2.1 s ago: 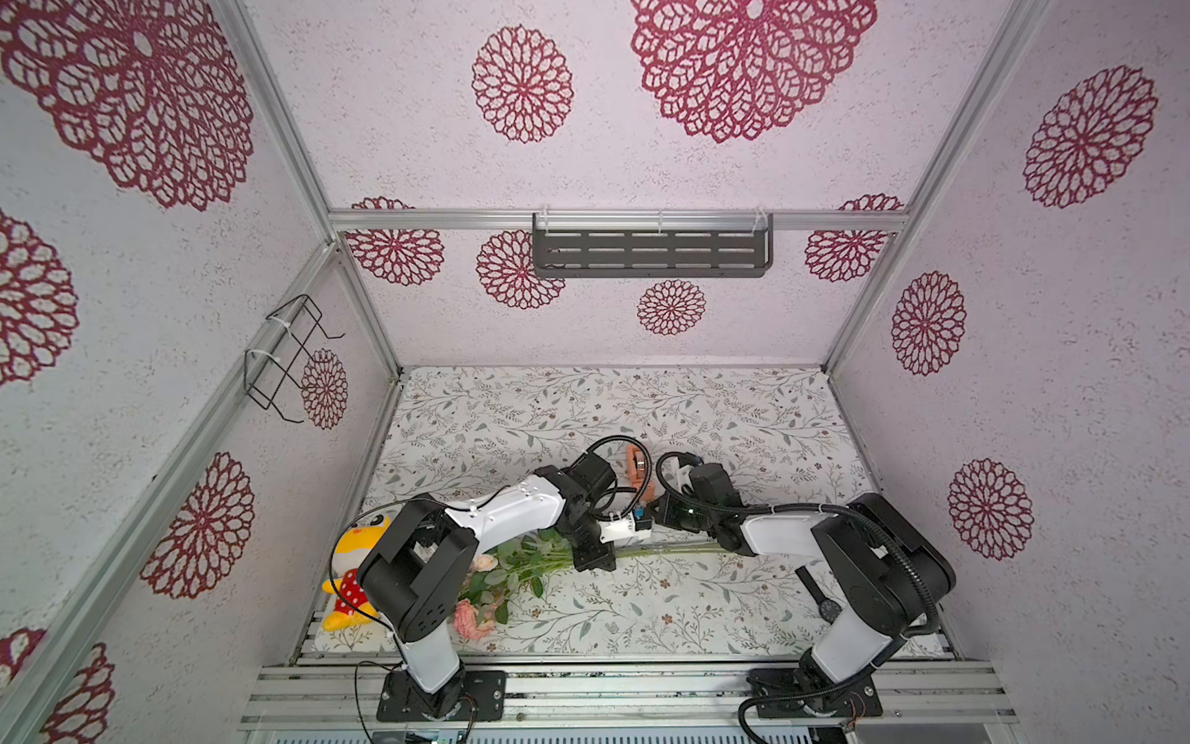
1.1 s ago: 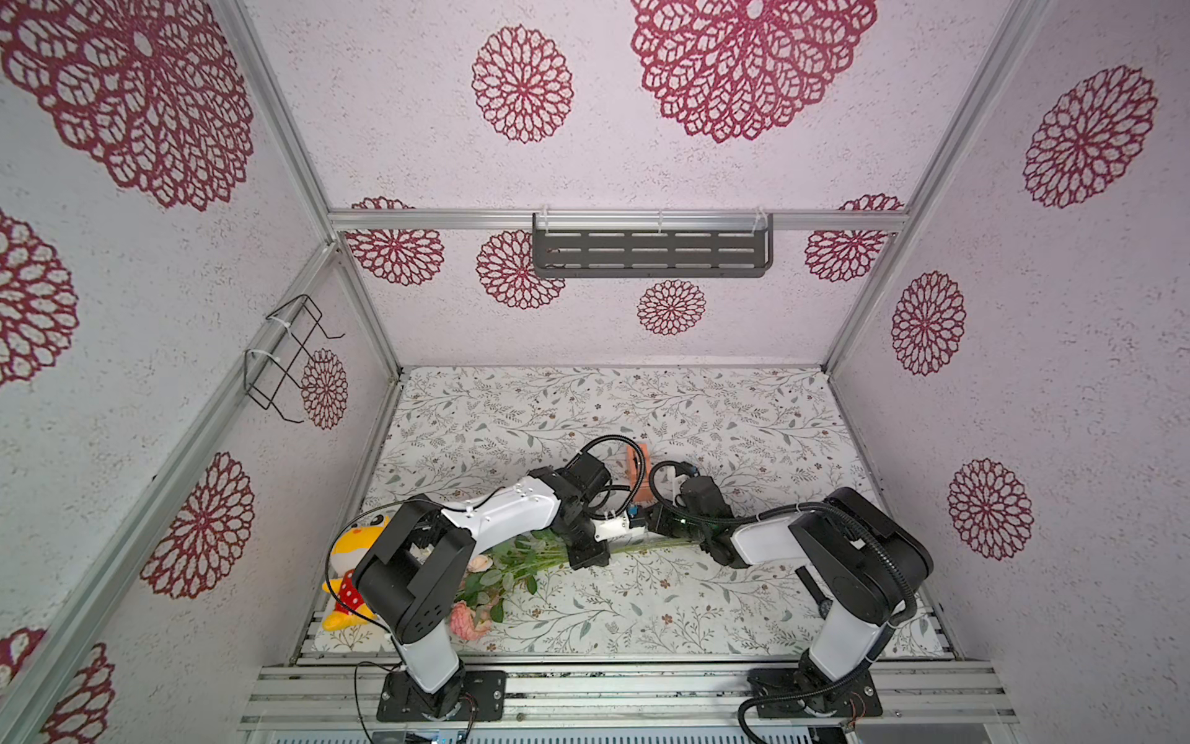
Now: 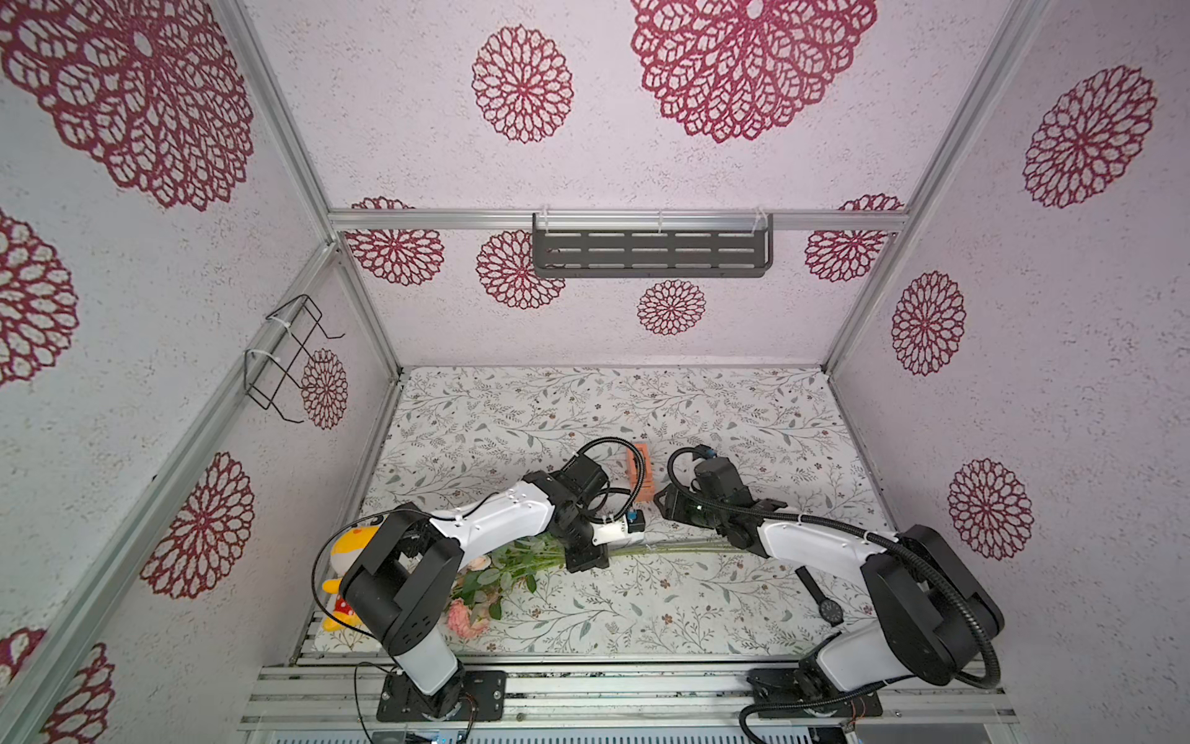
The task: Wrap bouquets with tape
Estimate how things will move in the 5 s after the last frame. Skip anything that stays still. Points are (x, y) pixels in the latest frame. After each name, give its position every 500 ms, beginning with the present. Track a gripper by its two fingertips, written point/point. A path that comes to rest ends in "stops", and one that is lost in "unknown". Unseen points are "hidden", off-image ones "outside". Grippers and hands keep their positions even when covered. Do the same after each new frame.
pink flower bouquet: (521, 562) (521, 562) (521, 562) (521, 562) (521, 562) (521, 562) (519, 560) (516, 550) (516, 539) (516, 536) (518, 513)
robot's left gripper: (605, 564)/(605, 567) (605, 565)/(605, 567) (605, 565)/(605, 568) (604, 566)/(605, 569) (604, 567)/(605, 569) (604, 566)/(604, 569) (602, 565)/(603, 568) (610, 546)/(610, 549) (619, 529)/(619, 532) (616, 527)/(617, 531) (609, 486)/(610, 489)
robot's right gripper: (656, 498)/(674, 502) (653, 491)/(673, 495) (641, 491)/(655, 494) (642, 493)/(649, 495) (647, 496)/(647, 496) (642, 497)/(642, 497) (646, 511)/(647, 512) (652, 491)/(666, 493) (718, 460)/(742, 460) (738, 436)/(767, 440) (762, 469)/(788, 474)

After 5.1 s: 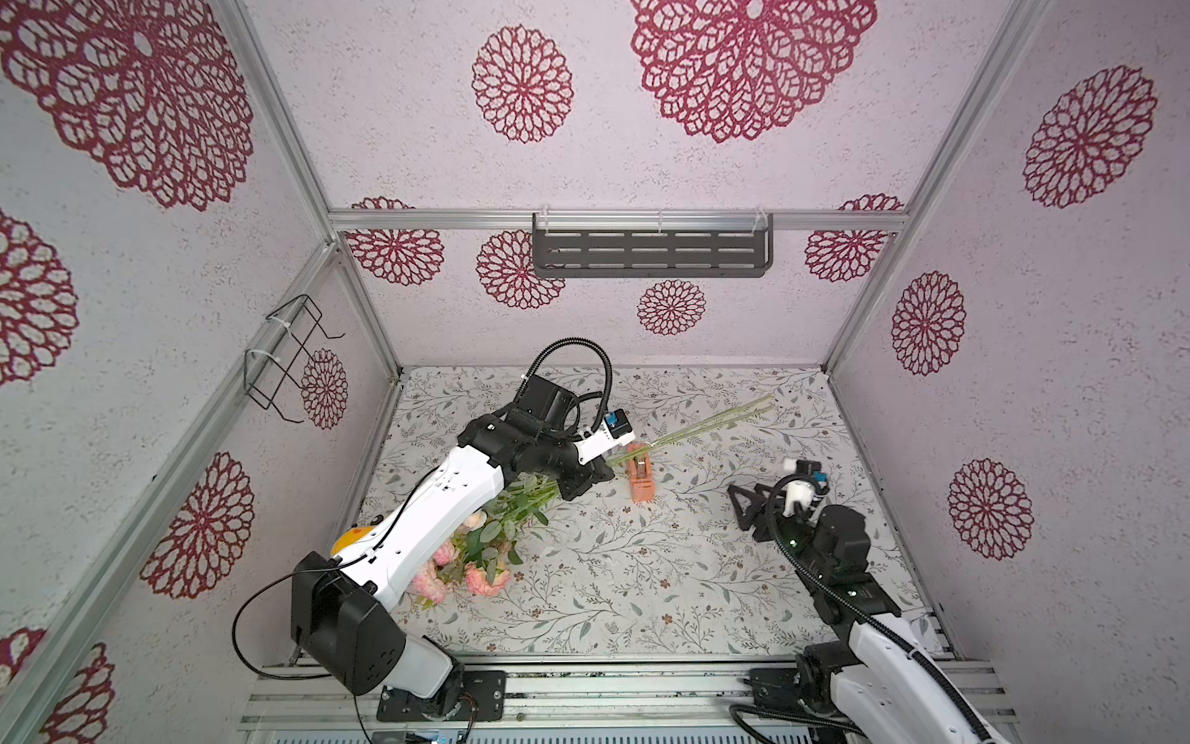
robot's left gripper: (610, 473)/(611, 476) (613, 464)/(615, 466) (616, 468)/(618, 470) (614, 466)/(615, 469) (601, 472)/(603, 474) (594, 496)/(595, 499) (605, 501)/(606, 504) (609, 514)/(610, 516) stops
robot's right gripper: (727, 488)/(751, 486) (629, 486)/(655, 464) (615, 463)/(638, 444) (631, 455)/(632, 454) (636, 493)/(636, 493) (654, 416)/(655, 415) (669, 501)/(680, 469) (649, 503)/(654, 471) (644, 497)/(652, 465) (657, 476)/(669, 442) (691, 481)/(705, 449)

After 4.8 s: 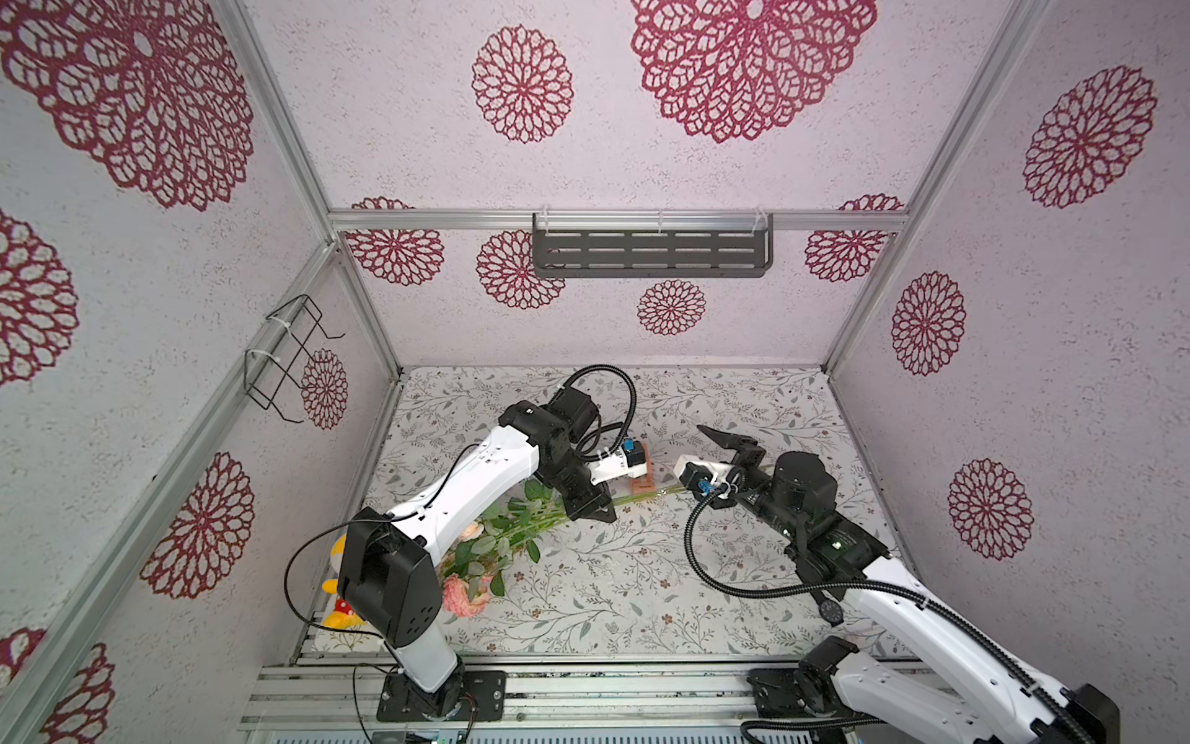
robot's right gripper: (682, 462)/(699, 428) (655, 535)/(655, 504) (647, 509)/(646, 480) (659, 500)/(661, 470) (647, 523)/(646, 493) (645, 508)/(645, 480) (662, 487)/(667, 460) (662, 488)/(668, 462) (671, 519)/(674, 488) (651, 515)/(649, 489) (653, 518)/(652, 498)

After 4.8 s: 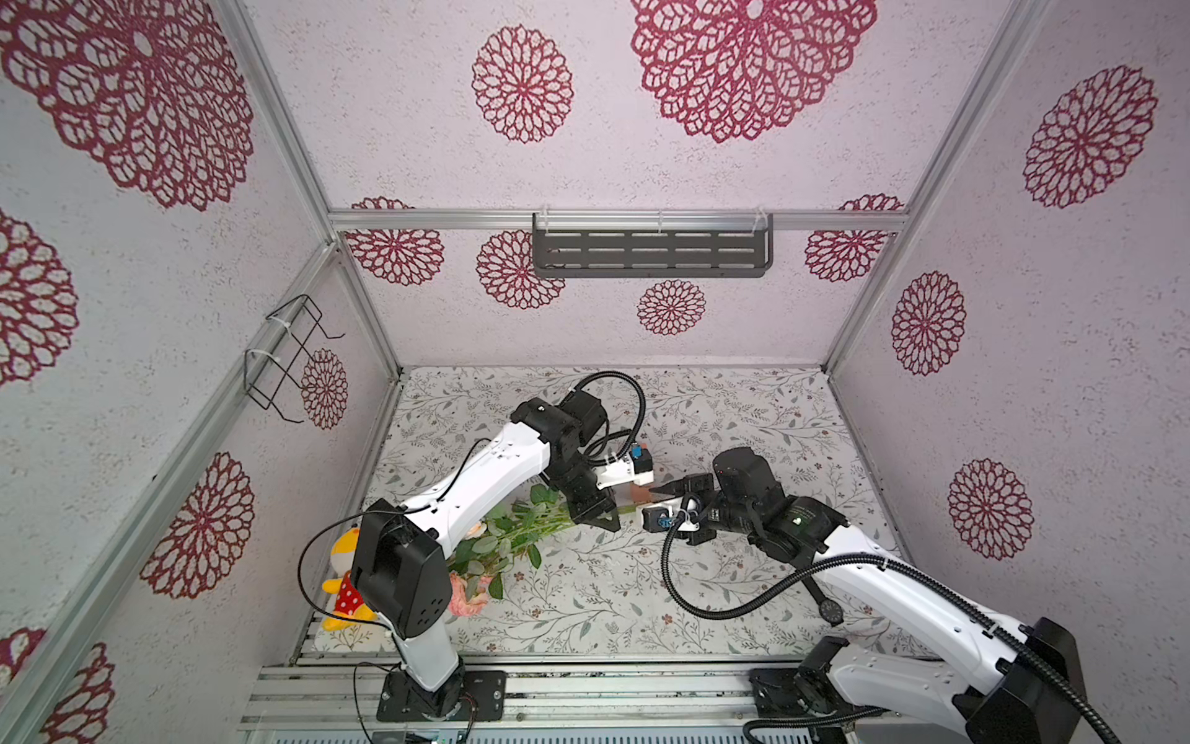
pink flower bouquet: (519, 530) (519, 532) (522, 531) (530, 531) (545, 534) (543, 535) stops
robot's left gripper: (616, 527)/(617, 529) (614, 529)/(615, 531) (618, 520)/(619, 522) (623, 523)/(624, 525) (640, 521)/(641, 523) (638, 522)/(639, 524) (632, 528)/(633, 530) stops
robot's right gripper: (653, 516)/(652, 491) (652, 509)/(652, 508) (666, 531)/(662, 489) (670, 506)/(676, 460) (666, 491)/(684, 454) (669, 498)/(683, 455) (678, 503)/(687, 451) (676, 521)/(679, 474) (667, 505)/(671, 471) (674, 503)/(678, 475) (683, 498)/(689, 469)

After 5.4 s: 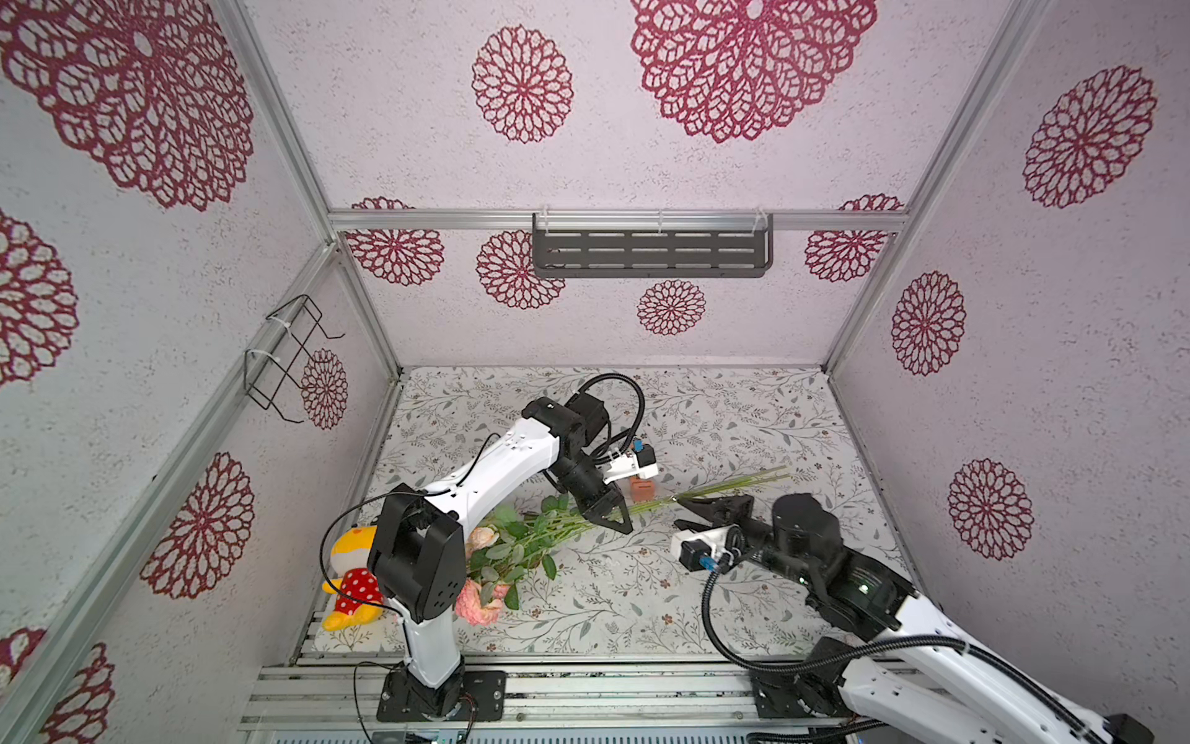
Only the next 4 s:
robot's left gripper: (628, 529)/(629, 530) (627, 529)/(628, 530) (626, 526)/(627, 527) (624, 523)/(625, 525) (601, 471)/(620, 495) (551, 429)/(586, 460) (469, 423)/(520, 435) (408, 434)/(448, 424) (410, 432)/(454, 425)
robot's right gripper: (675, 520)/(678, 501) (666, 509)/(666, 492) (661, 500)/(661, 496) (660, 500)/(660, 497) (664, 529)/(664, 526) (651, 545)/(652, 526) (659, 502)/(684, 458) (772, 478)/(820, 483) (776, 483)/(824, 493)

